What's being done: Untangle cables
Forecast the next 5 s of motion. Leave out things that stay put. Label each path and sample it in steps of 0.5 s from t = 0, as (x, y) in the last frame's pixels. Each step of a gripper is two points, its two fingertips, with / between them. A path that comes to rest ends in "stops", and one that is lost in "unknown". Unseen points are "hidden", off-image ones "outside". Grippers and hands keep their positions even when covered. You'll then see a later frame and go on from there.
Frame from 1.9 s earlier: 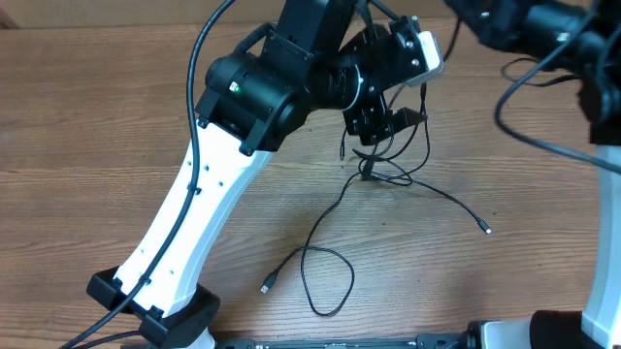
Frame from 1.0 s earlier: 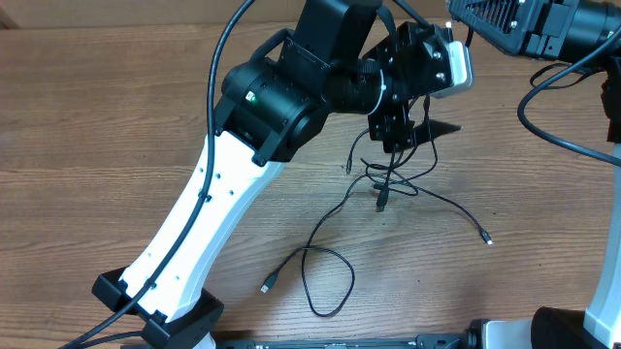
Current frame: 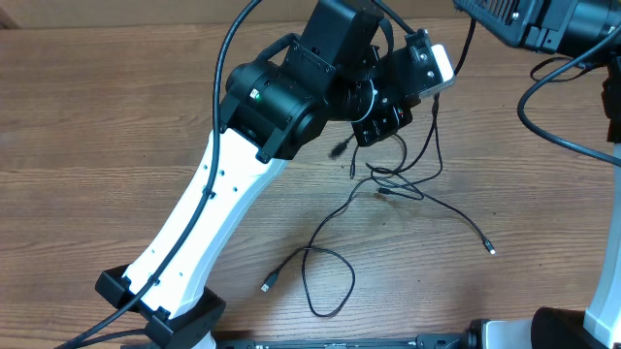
black cable with loop: (317, 228) (317, 226) (304, 225) (295, 225) (309, 223) (332, 221) (330, 213) (340, 209) (347, 206) stops
thin black cable: (412, 163) (396, 146) (355, 112) (334, 90) (335, 80) (334, 68) (312, 64) (268, 67) (227, 72) (197, 86) (174, 96)
thick black cable: (437, 92) (410, 76) (381, 57) (386, 47) (424, 53) (466, 63) (466, 62) (471, 66) (475, 71) (474, 82) (469, 90)
robot's left gripper: (416, 102)/(416, 102) (353, 116)/(353, 116) (264, 100)/(264, 100) (231, 97)/(231, 97) (232, 95)/(232, 96) (196, 87)/(196, 87) (175, 87)/(175, 87) (148, 86)/(149, 86) (99, 100)/(99, 100) (67, 111)/(67, 111) (58, 116)/(58, 116)

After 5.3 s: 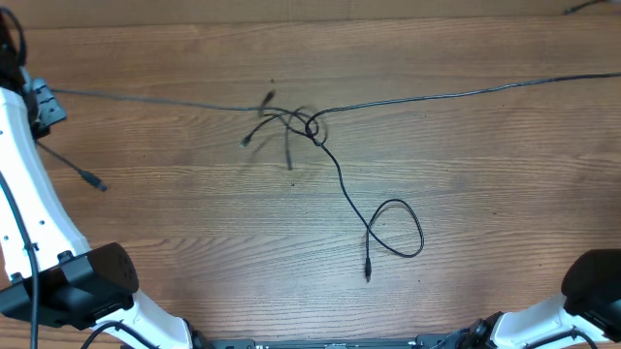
thin black cable: (160, 103) (152, 125) (148, 138) (146, 148) (178, 161) (189, 168) stops
thick black cable: (466, 94) (458, 109) (460, 127) (466, 145) (464, 140) (430, 123) (408, 101) (401, 95) (398, 97) (409, 106) (388, 110)
robot's left gripper: (30, 134)/(31, 134) outside outside (15, 152)/(15, 151) (80, 116)/(137, 101) (163, 93)/(218, 98) (250, 69)/(294, 88) (369, 89)/(385, 131) (414, 89)/(421, 139) (413, 120)/(413, 120) (406, 120)/(406, 121)
robot's right gripper: outside outside outside outside (574, 21)/(574, 21) outside outside outside outside outside outside

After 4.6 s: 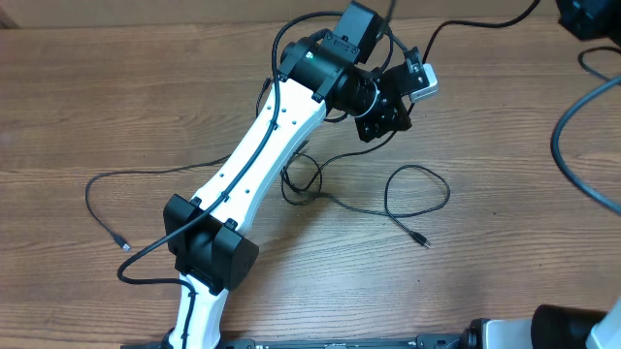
black cable with loop: (356, 208) (362, 217) (367, 222) (367, 220) (365, 211) (359, 187) (357, 187) (357, 190) (357, 196) (355, 203) (351, 210)
thin black cable: (189, 168) (192, 171) (194, 175) (194, 175) (195, 172) (199, 157) (199, 156) (199, 160) (199, 169) (199, 173) (201, 177)
thick black cable: (412, 109) (379, 110) (344, 108) (330, 97) (315, 86) (297, 82) (295, 79) (284, 87) (266, 100) (239, 106) (210, 107)
robot's left gripper: (409, 127)/(409, 127) (403, 114)/(403, 115) (383, 101)/(383, 102) (346, 93)/(346, 93) (317, 25)/(317, 25) outside outside outside outside outside outside
robot's right gripper: outside outside outside/(538, 12) (498, 9)/(535, 25) (448, 42)/(481, 36) (418, 56)/(445, 44) (328, 114)/(348, 96) (281, 203)/(299, 179) (298, 218)/(317, 199) (306, 216)/(325, 198) (300, 190)/(320, 176)

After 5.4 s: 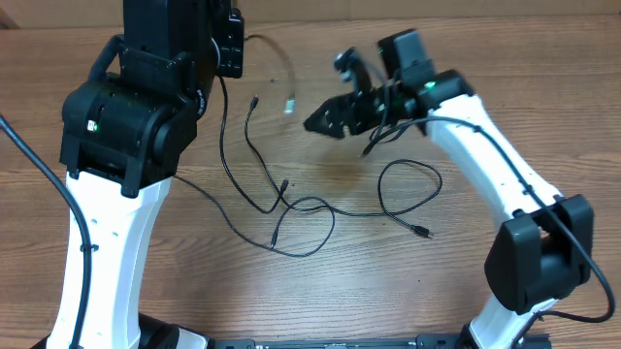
black cable with loop: (351, 212) (351, 212) (351, 212) (351, 212) (351, 212) (351, 212) (351, 212) (354, 212) (375, 180) (406, 160) (412, 157)
thick black cable: (226, 107) (250, 116) (262, 136) (255, 131) (249, 127) (262, 131) (274, 131) (319, 84) (435, 49) (496, 48) (524, 50)
robot's left gripper: (210, 12)/(211, 12) (261, 66)/(261, 66) (277, 109)/(277, 109) (286, 106)/(286, 106) (243, 102)/(243, 102) (270, 129)/(270, 130) (274, 122)/(275, 123) (258, 93)/(291, 147) stops
robot's right gripper: (308, 127)/(326, 119) (321, 92)/(322, 82) (323, 78)/(317, 45) (327, 89)/(317, 59) (334, 83)/(325, 55) (333, 82)/(324, 47) (325, 71)/(325, 71) (363, 16)/(363, 16) outside outside outside

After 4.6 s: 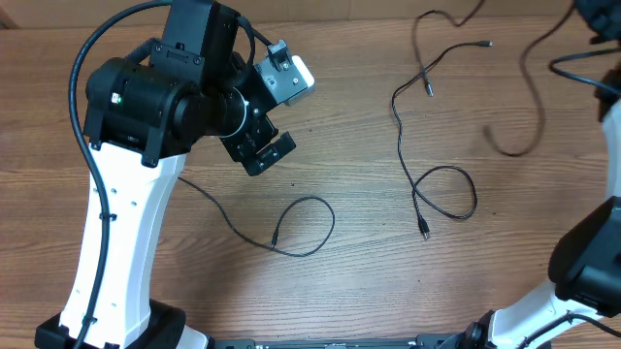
thick black cable: (505, 48) (529, 51) (553, 53) (587, 58) (562, 70) (570, 84) (585, 111) (602, 141) stops
robot's right gripper: outside outside outside outside outside outside outside outside outside (531, 31)/(564, 48) (443, 83)/(479, 89)

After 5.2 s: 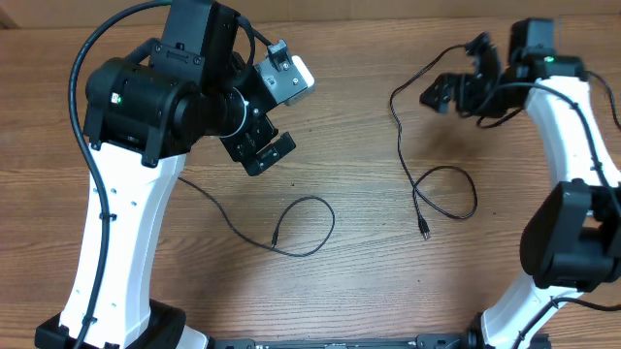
black cable with loop: (412, 157) (412, 157) (412, 157) (412, 157) (412, 157) (412, 157) (412, 157) (409, 158) (419, 134) hidden (473, 99)
robot's right gripper: (421, 105)/(457, 107) (388, 135)/(422, 131) (384, 135)/(419, 126) (379, 142)/(415, 131) (388, 137)/(404, 132) (386, 138)/(402, 133) (382, 139)/(404, 132) (392, 136)/(392, 136) (411, 74)/(411, 74) outside outside

